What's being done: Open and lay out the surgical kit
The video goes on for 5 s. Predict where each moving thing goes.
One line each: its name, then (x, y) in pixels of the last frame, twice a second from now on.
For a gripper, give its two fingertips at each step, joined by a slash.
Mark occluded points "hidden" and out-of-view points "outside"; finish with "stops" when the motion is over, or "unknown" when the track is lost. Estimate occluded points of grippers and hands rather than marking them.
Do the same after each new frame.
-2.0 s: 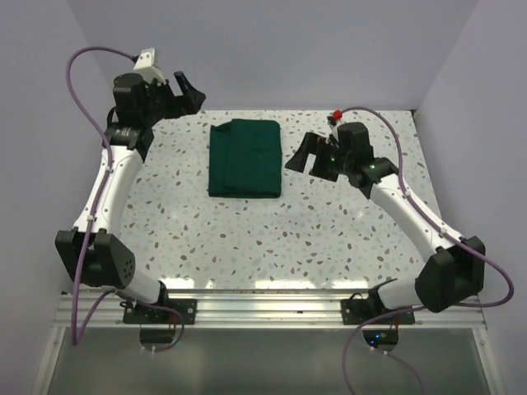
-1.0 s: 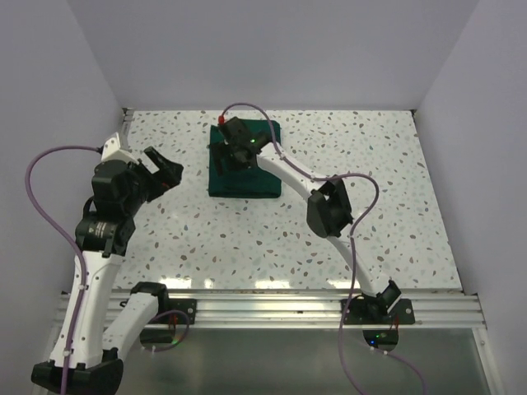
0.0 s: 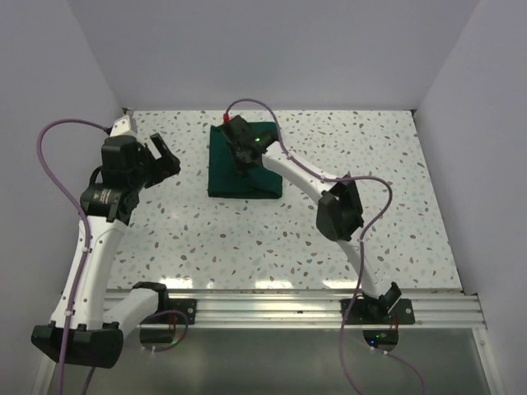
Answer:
green surgical cloth: (245, 160) (263, 160) (272, 162) (274, 162) (268, 162) (252, 162) stops
robot's left gripper: (151, 172)/(177, 160) (206, 171)/(232, 173) (241, 179)/(264, 188) (241, 184)/(246, 186) (222, 167)/(222, 167) (157, 182)/(183, 169) (154, 202)/(181, 189) (154, 213)/(182, 199) (156, 215)/(183, 202) (155, 215)/(182, 202) (145, 213)/(173, 197)
robot's right gripper: (245, 166)/(245, 166) (312, 175)/(331, 173) (337, 177)/(366, 176) (338, 177)/(367, 176) (336, 174)/(364, 173) (317, 144)/(344, 145) (319, 131)/(340, 137) (312, 133)/(331, 138) (315, 133)/(332, 138) (324, 137)/(324, 137) (329, 134)/(330, 134)

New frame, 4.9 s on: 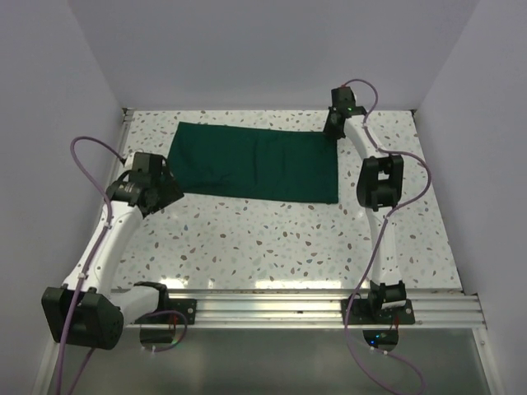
green surgical cloth: (252, 163) (252, 163) (250, 174) (245, 207) stops
robot's left gripper: (147, 212)/(175, 197) (138, 222)/(166, 204) (140, 198)/(169, 182) (143, 193)/(172, 177) (151, 201)/(180, 187) (201, 142)/(221, 138) (228, 140)/(242, 138) (229, 147)/(239, 146) (231, 152)/(237, 151) (235, 150)/(235, 150) (234, 140)/(234, 140)
robot's right gripper: (328, 136)/(330, 137) (324, 140)/(324, 140) (281, 192)/(281, 192) (320, 262)/(342, 261) (312, 231)/(342, 230) (292, 203)/(319, 199) (298, 209)/(326, 206) (308, 212)/(337, 208) (313, 213)/(342, 208) stops

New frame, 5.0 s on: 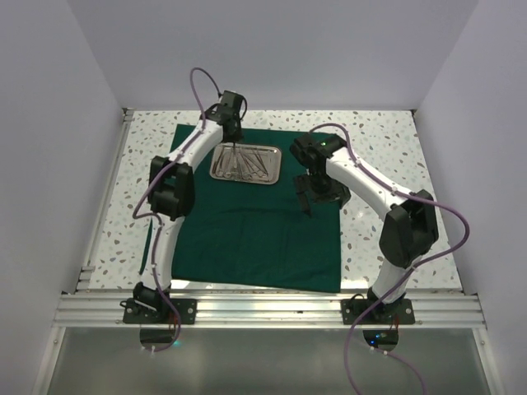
broad steel tweezers: (235, 157) (231, 204) (231, 237) stops
thin steel tweezers: (219, 160) (219, 160) (219, 160) (219, 160) (219, 160) (219, 160) (218, 161) (218, 161) (213, 161) (224, 227) (224, 239)
robot's left gripper: (234, 140)/(234, 140) (233, 194)/(233, 194) (229, 223)/(242, 223) (229, 146)/(242, 146) (225, 147)/(235, 147) (215, 148)/(224, 148) (219, 152)/(223, 152) (220, 155)/(220, 155) (215, 153)/(215, 153) (226, 223)/(226, 223) (220, 218)/(241, 218)
robot's right gripper: (312, 215)/(339, 207) (303, 208)/(330, 200) (303, 212)/(329, 204) (304, 213)/(330, 205) (305, 213)/(332, 206) (305, 215)/(332, 208) (305, 215)/(332, 208) (304, 214)/(331, 207) (286, 188)/(313, 184) (279, 184)/(305, 181) (282, 193)/(308, 191)

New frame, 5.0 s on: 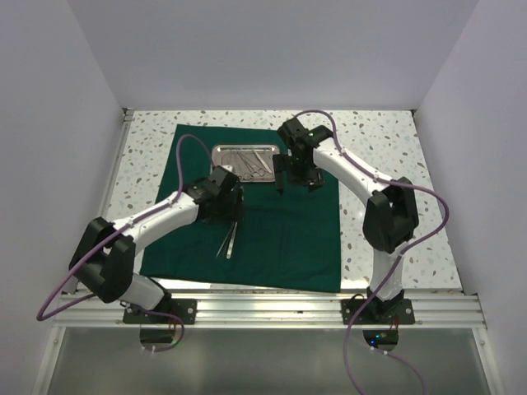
thin steel tweezers: (262, 161) (262, 161) (262, 161) (261, 162) (255, 160) (237, 169) (227, 209) (222, 227) stops
ring-handled steel forceps: (251, 165) (251, 165) (251, 165) (247, 166) (238, 166) (230, 165) hidden (230, 165) (230, 165) (231, 166) (234, 167)
robot's left gripper: (220, 218)/(241, 218) (252, 152)/(266, 151) (247, 150)/(259, 149) (253, 151)/(256, 150) (259, 144)/(259, 144) (235, 164)/(235, 164) (223, 204)/(237, 206) (229, 139)/(244, 141) (237, 146)/(249, 149) (234, 151)/(245, 155) (236, 155)/(243, 158)
robot's right gripper: (282, 193)/(308, 191) (300, 207)/(327, 205) (317, 217)/(347, 216) (321, 220)/(350, 218) (319, 218)/(348, 215) (305, 207)/(333, 205) (301, 204)/(328, 201) (306, 204)/(333, 201) (314, 207)/(342, 203) (314, 208)/(343, 203) (316, 211)/(344, 207)

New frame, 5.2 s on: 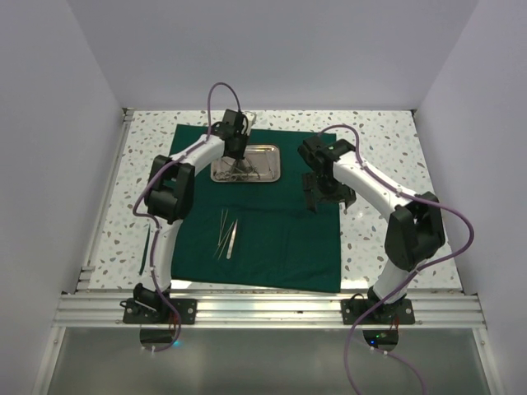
ring-handled steel forceps: (236, 167) (240, 158) (257, 186) (282, 240) (287, 252) stops
robot's left gripper: (240, 156)/(240, 156) (241, 137)/(241, 137) (284, 209)/(284, 209) (283, 227)/(300, 228) (254, 142)/(267, 140) (246, 145)/(258, 144) (241, 147)/(252, 146) (240, 151)/(249, 150) (246, 150)/(251, 150) (250, 151)/(251, 151) (259, 153)/(259, 153)
robot's right gripper: (317, 211)/(345, 207) (318, 205)/(346, 202) (326, 204)/(358, 206) (335, 223)/(367, 225) (334, 224)/(366, 228) (334, 229)/(365, 233) (333, 232)/(364, 235) stops

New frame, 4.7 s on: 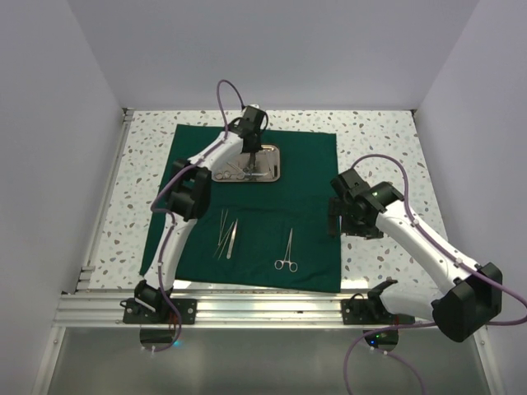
steel scalpel handle: (251, 168) (251, 169) (250, 170) (249, 171) (248, 173) (249, 171) (235, 173) (203, 211) (198, 224) stops
robot's left gripper: (254, 151)/(254, 151) (258, 155)/(258, 155) (243, 165)/(256, 168) (242, 176)/(252, 178) (246, 175)/(247, 175) (249, 173)/(250, 173) (242, 162)/(243, 162) (202, 211)/(202, 211) (180, 229)/(206, 232) (224, 156)/(248, 158) (259, 160)/(274, 160)
robot's right gripper: (335, 235)/(366, 236) (335, 233)/(366, 235) (334, 233)/(365, 236) (334, 233)/(365, 236) (334, 233)/(365, 236) (334, 233)/(365, 235) (334, 232)/(366, 234) (332, 232)/(363, 234) (330, 229)/(361, 231) (327, 224)/(358, 225) (325, 214)/(357, 216)

